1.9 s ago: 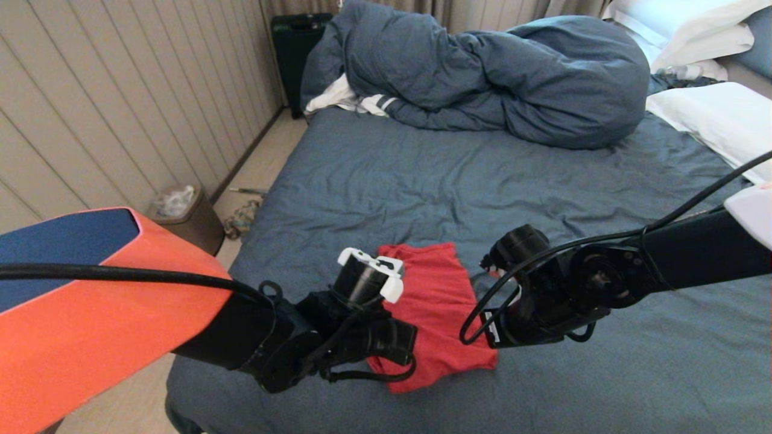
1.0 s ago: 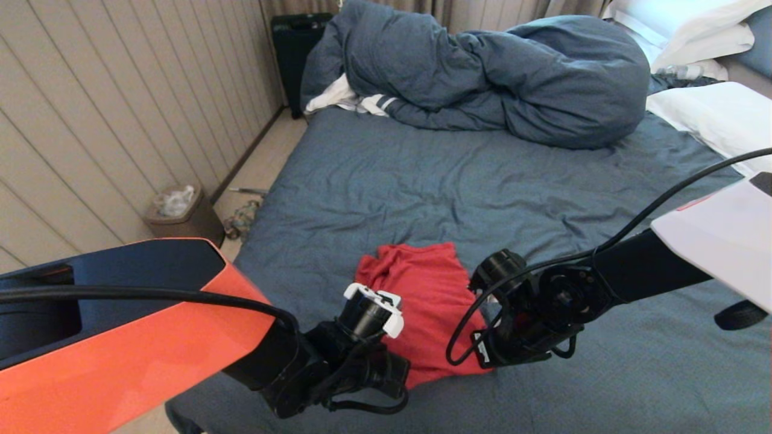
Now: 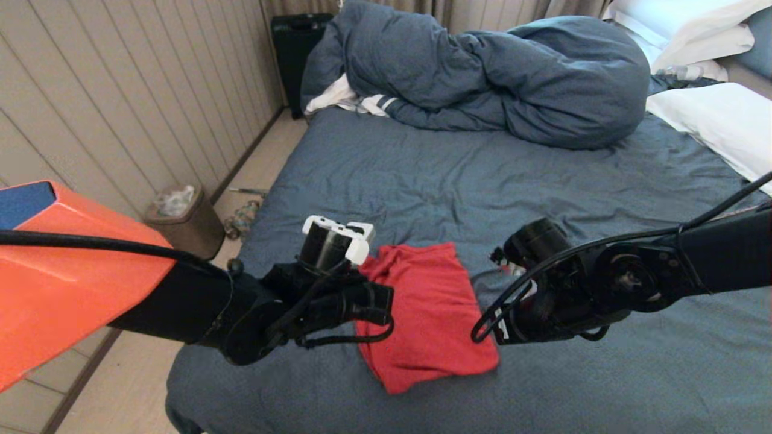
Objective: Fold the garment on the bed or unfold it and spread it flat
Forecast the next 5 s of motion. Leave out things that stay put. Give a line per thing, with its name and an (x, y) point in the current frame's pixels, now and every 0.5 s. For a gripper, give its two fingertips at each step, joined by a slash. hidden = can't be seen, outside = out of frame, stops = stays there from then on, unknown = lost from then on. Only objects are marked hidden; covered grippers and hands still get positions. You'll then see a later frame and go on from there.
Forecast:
robot's left gripper: (383, 292)/(384, 292) (383, 260)/(384, 261) (376, 256)/(377, 256) (377, 251)/(377, 252) (402, 276)/(403, 276) (386, 265)/(386, 265) (373, 255)/(373, 255) (355, 220)/(356, 220) (245, 199)/(246, 199) (85, 272)/(86, 272) (13, 403)/(14, 403)
robot's right gripper: (498, 335)/(499, 335) (482, 301)/(484, 301) (482, 301)/(483, 301) (483, 304)/(484, 304) (483, 306)/(484, 305) (481, 305)/(483, 305) (479, 301)/(480, 301) (491, 281)/(492, 281) (580, 266)/(582, 267) (672, 334)/(675, 334) (761, 411)/(764, 411)

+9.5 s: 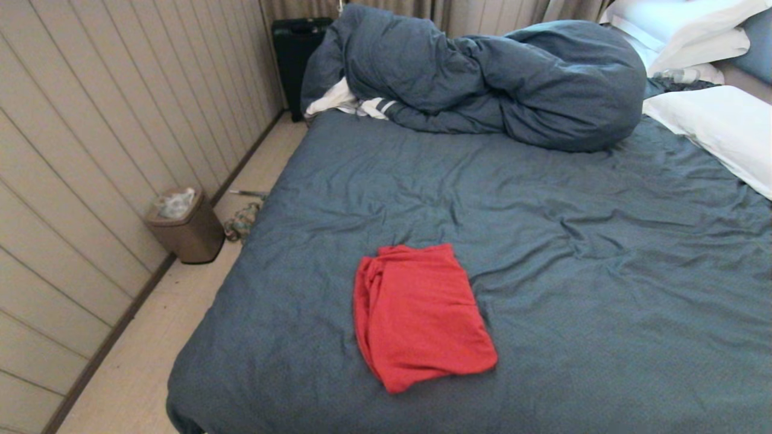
robot's left gripper: outside outside outside outside outside outside (79, 308)/(80, 308) (170, 312)/(171, 312) (184, 317)/(185, 317) stops
robot's right gripper: outside outside outside outside outside (650, 229)/(652, 229) (489, 262)/(491, 261) (421, 304)/(423, 303) (391, 323)/(392, 322) (373, 321)/(391, 307) (354, 331)/(389, 303)

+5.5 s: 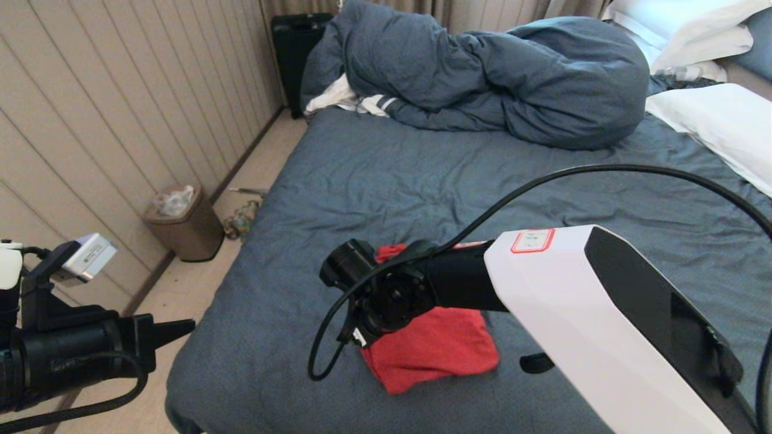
red shirt: (422, 315) (422, 314) (422, 312) (428, 305) (446, 299) (476, 301) (504, 305) (510, 310) stops
robot's left gripper: (190, 323)/(191, 323) (191, 324)/(192, 324) (196, 315)/(197, 314) (206, 301)/(207, 301) (227, 298)/(228, 298) (251, 299)/(252, 299) (260, 302)/(261, 302) (266, 303)/(266, 303) (278, 294)/(278, 294) (334, 293)/(335, 293) (382, 292)/(383, 292)
robot's right gripper: (357, 334)/(394, 305) (374, 321)/(375, 320) (377, 297)/(378, 296) (424, 240)/(425, 239) (499, 223)/(501, 223) (588, 246)/(590, 245) (637, 281)/(639, 281) (623, 293)/(648, 295) (617, 263)/(635, 264) (601, 241)/(602, 241) (597, 238)/(599, 238)

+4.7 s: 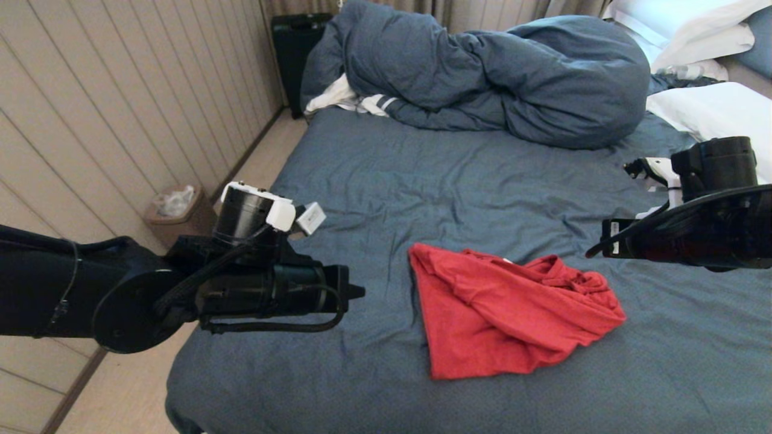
red shirt: (508, 311) (508, 311) (508, 311) (508, 311) (508, 311) (508, 311) (508, 311) (505, 312) (499, 313) (474, 317) (446, 322)
robot's left gripper: (362, 291)/(363, 291) (400, 303)/(403, 303) (396, 313)/(429, 316) (411, 322)/(457, 329) (418, 325)/(469, 334) (431, 326)/(465, 332) (449, 329)/(450, 329) (438, 331)/(439, 332) (424, 333)/(425, 333) (388, 327)/(390, 327) (344, 330)/(345, 330)

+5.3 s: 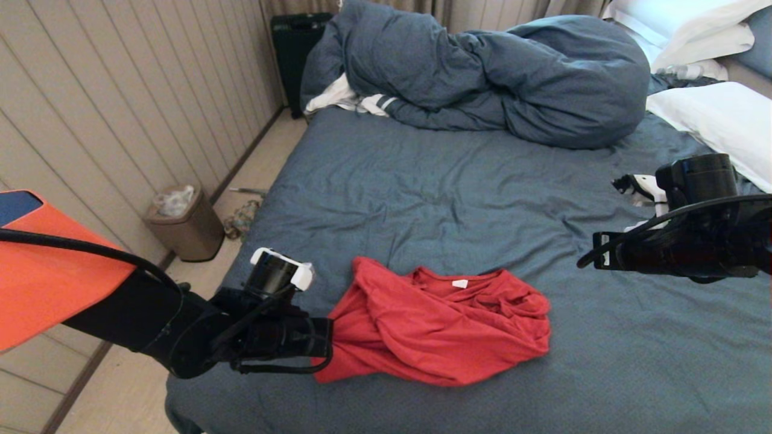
red shirt: (432, 327) (425, 329) (419, 332) (414, 335) stops
robot's left gripper: (325, 336)/(326, 336) (319, 339)/(320, 339) (314, 338)/(315, 338) (316, 344)/(318, 344) (298, 352)/(329, 357) (256, 305)/(295, 304) (286, 267)/(287, 267) (342, 240)/(342, 240) (375, 262)/(376, 262) (329, 244)/(330, 244) (308, 248)/(309, 248)
robot's right gripper: (587, 254)/(588, 254) (583, 255)/(585, 255) (583, 255)/(585, 256) (578, 256)/(580, 256) (577, 257)/(579, 257) (570, 253)/(572, 253) (527, 247)/(529, 247) (502, 252)/(504, 252) (497, 260)/(498, 260) (414, 275)/(424, 272) (347, 295)/(381, 280)

